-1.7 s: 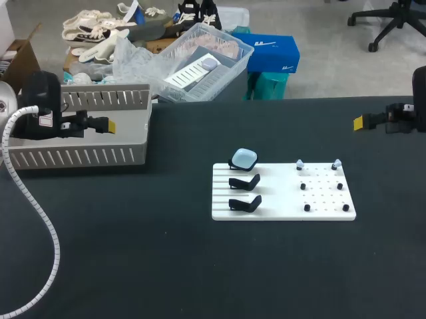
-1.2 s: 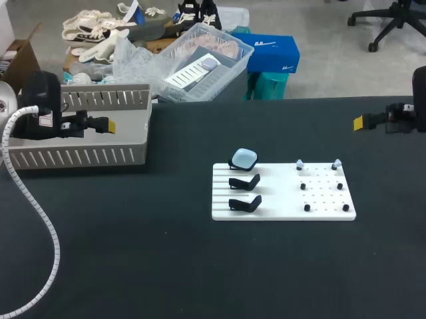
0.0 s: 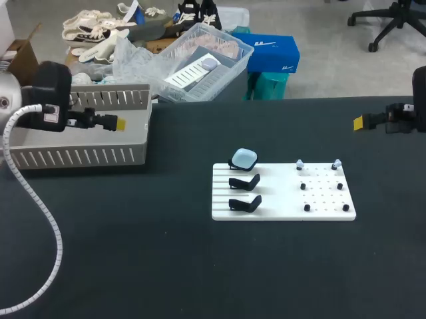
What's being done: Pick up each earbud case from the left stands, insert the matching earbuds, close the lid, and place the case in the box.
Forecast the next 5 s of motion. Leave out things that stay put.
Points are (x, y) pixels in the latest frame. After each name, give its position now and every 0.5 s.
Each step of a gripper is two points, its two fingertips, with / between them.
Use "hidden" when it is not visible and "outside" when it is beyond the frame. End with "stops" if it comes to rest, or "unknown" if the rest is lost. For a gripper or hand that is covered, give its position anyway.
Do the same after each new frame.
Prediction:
robot's left gripper: (95, 123)/(124, 126) (113, 107)/(129, 122) (149, 106)/(152, 132) (171, 116)/(170, 142) (188, 127)/(185, 154) (209, 137)/(207, 162) (218, 144)/(219, 156) (223, 145)/(225, 167) (229, 149)/(231, 169) (237, 148)/(239, 168) (240, 152)/(242, 165)

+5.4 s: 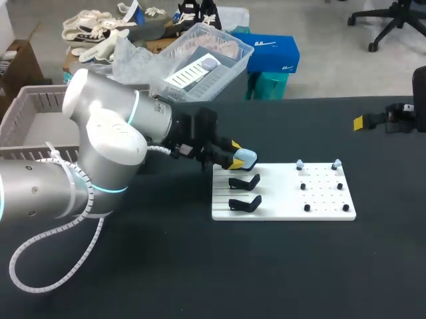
light blue earbud case: (244, 159) (244, 159) (245, 154) (245, 154) (246, 153) (246, 152) (255, 163) (256, 164) (256, 164) (265, 174) (271, 179)
robot's left gripper: (241, 153)/(242, 165) (241, 154)/(242, 165) (241, 153)/(242, 161) (236, 135)/(236, 142) (238, 135)/(237, 142) (245, 151)/(244, 159) (253, 162)/(253, 171) (255, 163)/(254, 172) (255, 163)/(254, 172) (264, 172)/(263, 182) (269, 177)/(269, 186)
robot's right gripper: (357, 127)/(386, 129) (357, 127)/(386, 129) (357, 127)/(386, 129) (357, 127)/(386, 129) (357, 127)/(386, 129) (357, 127)/(386, 129) (357, 127)/(386, 129) (357, 127)/(386, 129) (357, 127)/(386, 129) (357, 127)/(386, 129) (346, 139)/(374, 136)

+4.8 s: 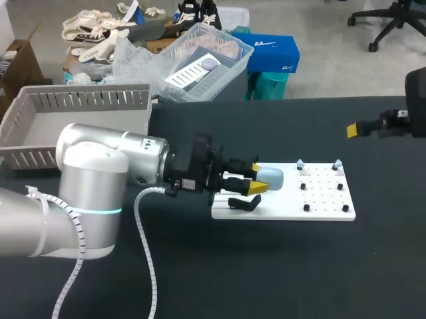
light blue earbud case: (270, 178) (274, 179) (277, 181) stops
robot's left gripper: (268, 176)/(267, 186) (271, 178)/(271, 187) (276, 179)/(276, 189) stops
robot's right gripper: (351, 133)/(379, 133) (336, 151)/(364, 145) (320, 174)/(346, 164) (294, 186)/(321, 177) (283, 200)/(310, 192) (281, 197)/(309, 191) (284, 192)/(313, 187) (283, 191)/(312, 186) stops

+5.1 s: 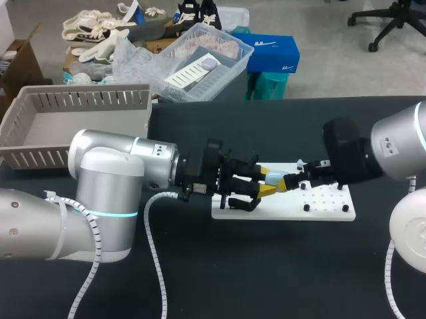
robot's right gripper: (282, 188)/(311, 183) (283, 179)/(312, 174) (300, 159)/(329, 151) (342, 161)/(375, 149) (338, 163)/(372, 148) (334, 167)/(358, 157) (333, 167)/(353, 159) (334, 168)/(349, 161) (334, 168)/(347, 162) (334, 168)/(344, 164) (337, 167)/(342, 165)

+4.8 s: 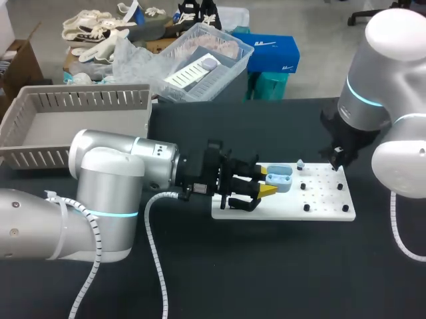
robot's right gripper: (337, 167)/(342, 164) (337, 165)/(342, 163) (334, 153)/(340, 150) (322, 145)/(328, 142) (306, 158)/(312, 154) (299, 169)/(304, 166) (298, 169)/(304, 165) (304, 177)/(311, 176) (301, 179)/(309, 178) (302, 179)/(310, 177) (303, 169)/(311, 170)

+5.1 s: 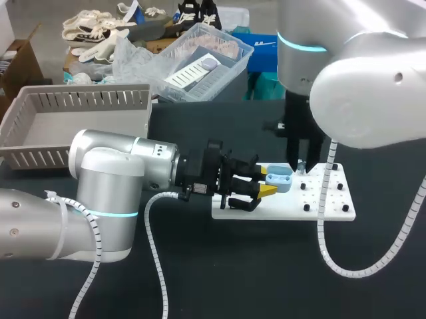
light blue earbud: (302, 167) (293, 167) (284, 166) (282, 168) (284, 171) (284, 172) (285, 174) (284, 178) (284, 178) (284, 178) (278, 179)
robot's right gripper: (300, 170)/(308, 170) (293, 170)/(300, 171) (283, 166)/(290, 168) (281, 171)/(289, 172) (284, 173)/(291, 174) (283, 175)/(291, 177) (285, 177)/(292, 179) (278, 176)/(298, 181) (284, 159)/(310, 168) (320, 158)/(354, 173) (327, 158)/(358, 171)

